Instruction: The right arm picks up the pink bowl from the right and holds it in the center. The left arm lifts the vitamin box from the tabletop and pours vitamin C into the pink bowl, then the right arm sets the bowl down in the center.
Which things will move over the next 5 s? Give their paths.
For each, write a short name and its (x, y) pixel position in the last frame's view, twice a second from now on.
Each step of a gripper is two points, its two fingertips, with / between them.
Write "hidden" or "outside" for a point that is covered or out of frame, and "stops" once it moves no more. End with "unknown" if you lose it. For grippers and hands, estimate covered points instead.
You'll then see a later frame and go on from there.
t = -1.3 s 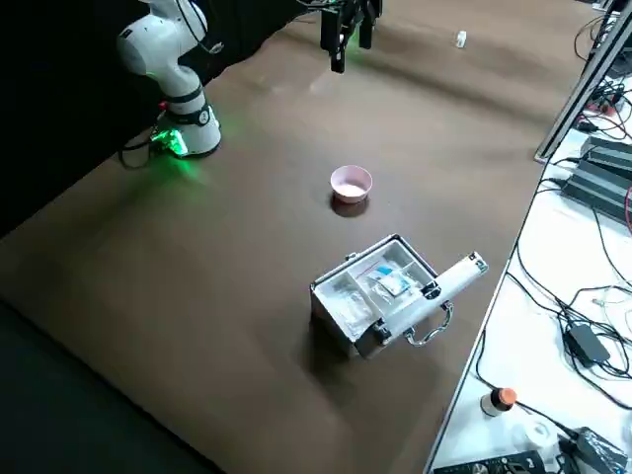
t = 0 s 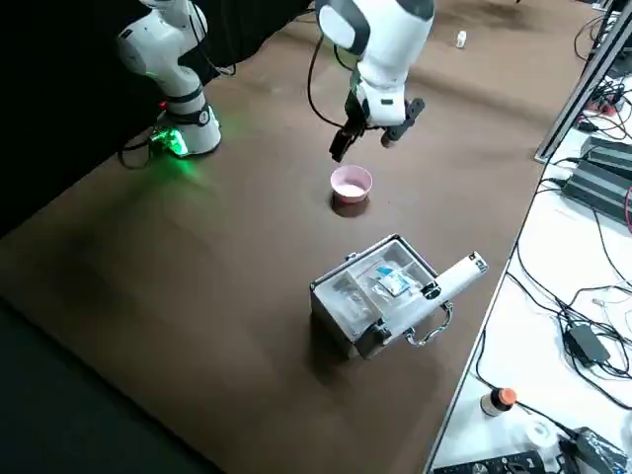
pink bowl: (352, 184) (352, 184) (352, 184) (352, 184) (351, 184) (351, 184) (357, 175) (366, 165) (390, 130) (415, 95) (431, 72)
small white vitamin bottle: (461, 39) (461, 39) (461, 39) (461, 39) (461, 39) (461, 39) (461, 39) (461, 37) (468, 30) (475, 23) (482, 18)
robot's left gripper: outside (490, 3)/(509, 11) (472, 19)/(491, 27) (465, 27)/(484, 35) (459, 32)/(476, 39) (455, 34)/(472, 42) (454, 37)/(468, 43) (456, 40)/(464, 43) (460, 41)/(462, 42) (466, 36)/(467, 37) (482, 22)/(483, 22)
robot's right gripper: (339, 157)/(359, 135) (339, 177)/(357, 156) (326, 186)/(342, 168) (329, 192)/(339, 180) (329, 194)/(335, 187) (330, 193)/(334, 188) (334, 190)/(334, 189) (350, 169)/(351, 169) (381, 112)/(382, 112) (403, 71)/(404, 71) (422, 57)/(422, 57)

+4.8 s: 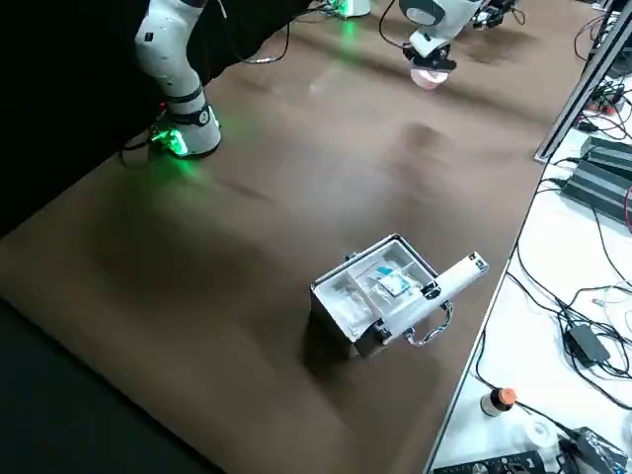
pink bowl: (430, 74) (433, 69) (436, 63) (438, 59) (438, 59) (438, 58) (439, 57) (440, 55) stops
small white vitamin bottle: (479, 19) (486, 17) (492, 15) (498, 14) (497, 15) (487, 19) (478, 23) (474, 24) (469, 25) hidden hidden
robot's left gripper: (477, 26)/(479, 27) (488, 22)/(490, 23) (496, 25)/(499, 25) (499, 29)/(501, 29) (491, 35)/(493, 35) (487, 40)/(489, 41) (475, 44)/(477, 45) (477, 41)/(479, 41) (471, 46)/(473, 46) stops
robot's right gripper: (414, 64)/(414, 64) (424, 53)/(424, 53) (422, 51)/(423, 51) (422, 50)/(423, 50) (422, 49)/(423, 49) (422, 48)/(422, 48) (422, 48)/(422, 48) (423, 46)/(424, 46) stops

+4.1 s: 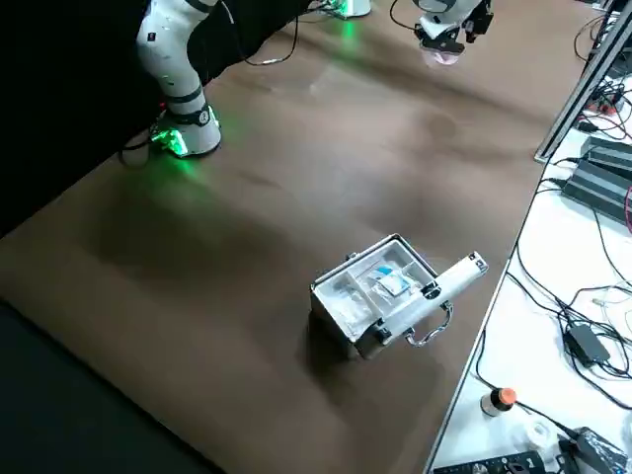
robot's left gripper: (470, 48)/(472, 48) (473, 48)/(474, 49) (468, 50)/(469, 50) (470, 50)/(471, 51) (472, 50)/(473, 51) (473, 45)/(473, 45) (471, 44)/(471, 45) (472, 41)/(472, 42) (472, 39)/(472, 40) (470, 42)/(470, 42) (479, 36)/(482, 36)

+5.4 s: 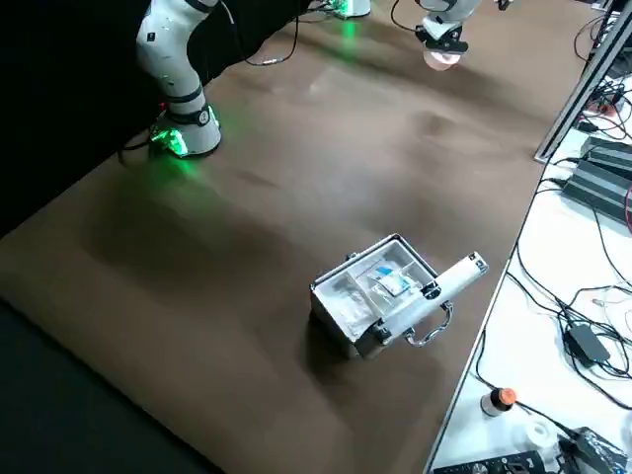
pink bowl: (442, 55) (446, 60) (447, 74) (445, 99) (441, 103) stops
small white vitamin bottle: hidden hidden hidden hidden (488, 26) hidden hidden hidden (481, 41) stops
robot's left gripper: (500, 17)/(503, 17) outside outside (510, 2)/(512, 2) (491, 27)/(493, 27) (484, 37)/(486, 37) (479, 41)/(483, 42) (477, 45)/(483, 46) (476, 42)/(494, 44) (484, 30)/(506, 31) (504, 1)/outside
robot's right gripper: (425, 46)/(426, 46) (428, 54)/(428, 54) (428, 74)/(429, 74) (429, 99)/(429, 99) (427, 103)/(427, 103) (424, 107)/(425, 106) (423, 110)/(435, 104) (425, 92)/(444, 84) (418, 67)/(440, 57) (386, 72)/(408, 60) (370, 80)/(395, 65)

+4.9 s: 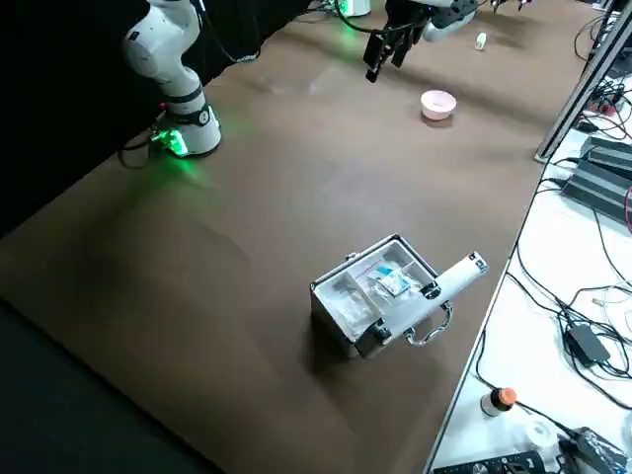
robot's left gripper: (499, 9)/(522, 7) outside outside outside/(542, 2) outside outside outside outside outside outside outside
robot's right gripper: (372, 80)/(394, 66) (375, 76)/(397, 58) (357, 61)/(382, 42) (347, 72)/(372, 51) (346, 67)/(370, 46) (348, 66)/(372, 45) (354, 57)/(377, 35) (354, 55)/(377, 35) (354, 54)/(377, 34) (348, 57)/(372, 37) (343, 57)/(367, 37)

